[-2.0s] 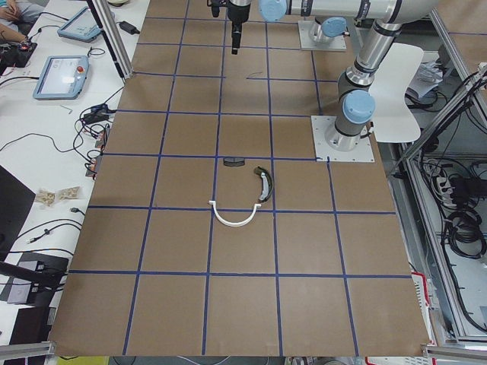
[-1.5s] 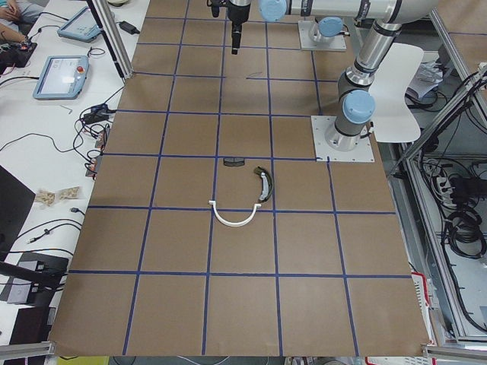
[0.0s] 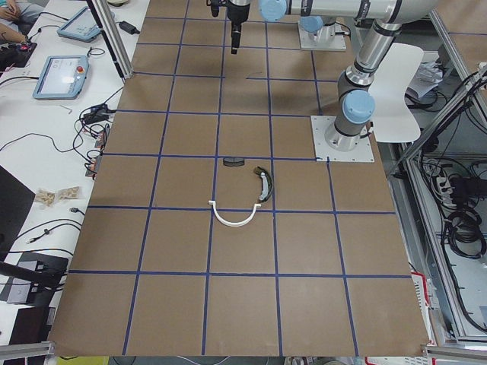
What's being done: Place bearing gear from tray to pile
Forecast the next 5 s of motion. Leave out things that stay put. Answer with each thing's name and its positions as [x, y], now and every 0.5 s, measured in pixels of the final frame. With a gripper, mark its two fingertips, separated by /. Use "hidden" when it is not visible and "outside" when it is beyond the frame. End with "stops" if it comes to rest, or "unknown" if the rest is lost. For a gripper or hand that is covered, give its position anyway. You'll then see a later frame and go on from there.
robot's right gripper: outside outside outside outside outside outside outside outside outside outside [226, 8]/[227, 6]

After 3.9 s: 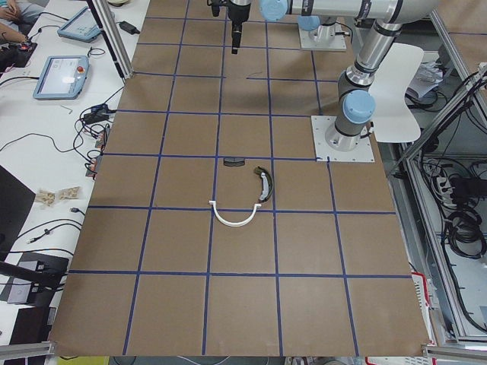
robot's left gripper: [234, 54]/[234, 39] [234, 54]/[234, 39] [234, 54]/[235, 39] [234, 54]/[235, 39] [234, 54]/[234, 39] [234, 54]/[234, 39] [234, 54]/[234, 39] [234, 54]/[234, 39] [232, 56]/[233, 41] [231, 68]/[231, 55] [233, 80]/[233, 68]
robot's right gripper: outside outside [226, 6]/[227, 5] [228, 21]/[229, 19] [231, 41]/[233, 39] [239, 68]/[240, 66] [244, 81]/[246, 79] [243, 84]/[245, 81] [228, 70]/[234, 63] [220, 33]/[225, 26] [226, 6]/outside

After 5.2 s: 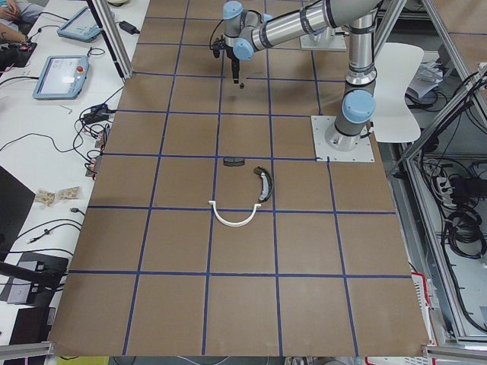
small black bearing gear: [242, 85] hidden hidden hidden hidden [233, 92] [226, 121] [221, 149] [226, 174] [229, 176] [232, 179]
robot's left gripper: [236, 83]/[236, 72] [241, 92]/[240, 80] [242, 92]/[242, 81] [242, 92]/[242, 84] [240, 88]/[240, 84] [230, 91]/[231, 88] [221, 119]/[222, 114] [223, 153]/[223, 148] [228, 175]/[227, 169] [227, 179]/[227, 168] [225, 158]/[225, 141]
robot's right gripper: [230, 0]/outside outside outside outside outside outside outside outside outside outside outside

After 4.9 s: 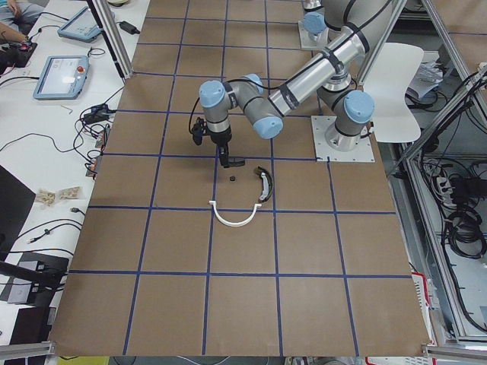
robot's left gripper: [226, 166]/[226, 149] [225, 112]/[222, 96] [230, 66]/[228, 51] [233, 60]/[231, 44] [233, 60]/[231, 44] [232, 60]/[230, 45] [229, 62]/[228, 47] [232, 74]/[232, 61] [240, 86]/[239, 74] [240, 89]/[240, 78] [239, 89]/[240, 81]
robot's right gripper: outside [216, 21]/[217, 18] [223, 50]/[224, 48] [235, 74]/[236, 72] [240, 81]/[242, 78] [232, 74]/[236, 66] [223, 36]/[226, 28] [229, 7]/outside [232, 2]/outside stops

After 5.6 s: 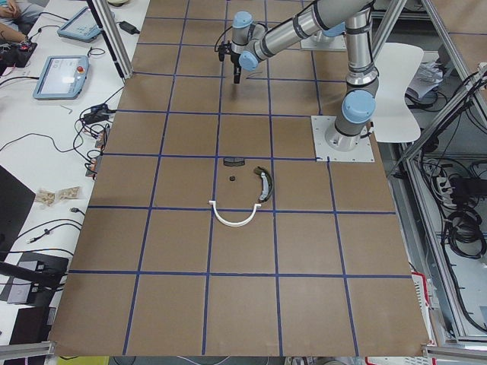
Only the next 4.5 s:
small black bearing gear: [237, 81] [224, 97] [220, 136] [220, 160] [224, 172] [227, 184] stops
robot's left gripper: [236, 85]/[236, 81] [224, 100]/[224, 96] [219, 137]/[220, 132] [223, 171]/[224, 166] [227, 185]/[228, 179] [228, 189]/[229, 182] [224, 185]/[227, 167] [209, 129]/[211, 112] [207, 73]/[208, 57] [218, 57]/[220, 42]

